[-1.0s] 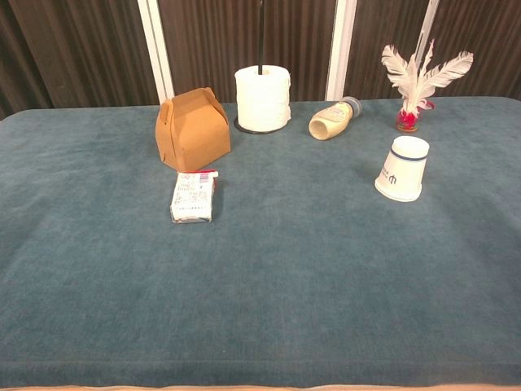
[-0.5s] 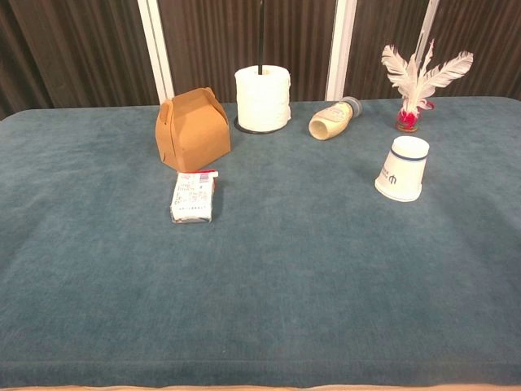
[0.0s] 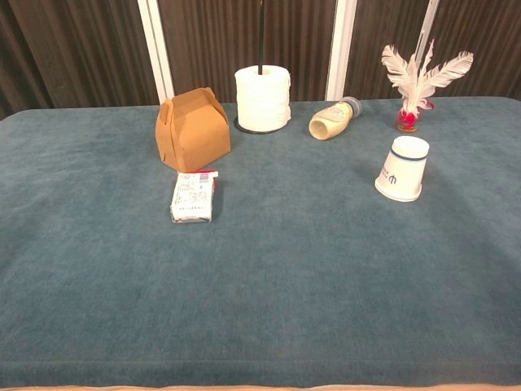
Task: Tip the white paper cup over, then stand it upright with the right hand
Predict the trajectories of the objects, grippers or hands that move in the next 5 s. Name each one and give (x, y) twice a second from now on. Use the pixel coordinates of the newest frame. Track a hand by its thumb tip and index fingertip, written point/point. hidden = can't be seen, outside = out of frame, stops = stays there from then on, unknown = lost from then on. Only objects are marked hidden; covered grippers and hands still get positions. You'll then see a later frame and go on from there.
white paper cup: (403, 169) (403, 169) (403, 169) (403, 169) (402, 169) (401, 167) (398, 165) (356, 146) (371, 166) (399, 181) (398, 175)
right robot hand: outside (443, 175)/(419, 102) (413, 178)/(395, 115) (418, 177)/(400, 125) (413, 173)/(400, 130) (405, 168)/(397, 135) (404, 165)/(396, 134) (366, 143)/(364, 110) (384, 161)/(383, 134) (412, 178)/(407, 138) (439, 184)/(430, 128)

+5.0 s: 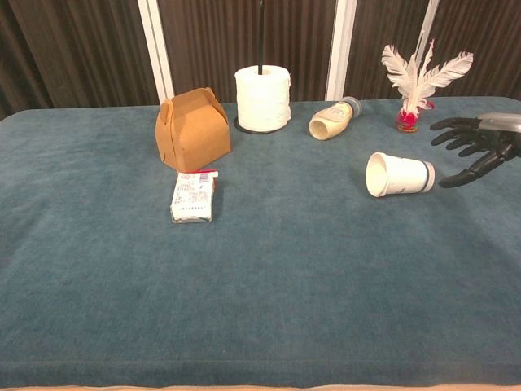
white paper cup: (398, 175) (399, 177) (399, 177) (399, 177) (399, 177) (399, 177) (393, 175) (374, 167) (342, 156) (349, 164) (367, 174)
right robot hand: (439, 184)/(430, 128) (434, 170)/(418, 121) (404, 173)/(401, 133) (396, 189)/(393, 152) (390, 194)/(386, 158) (386, 196)/(380, 157) (380, 195)/(372, 155) (361, 180)/(358, 143) (330, 158)/(335, 125) (339, 164)/(345, 132) (360, 176)/(365, 144)

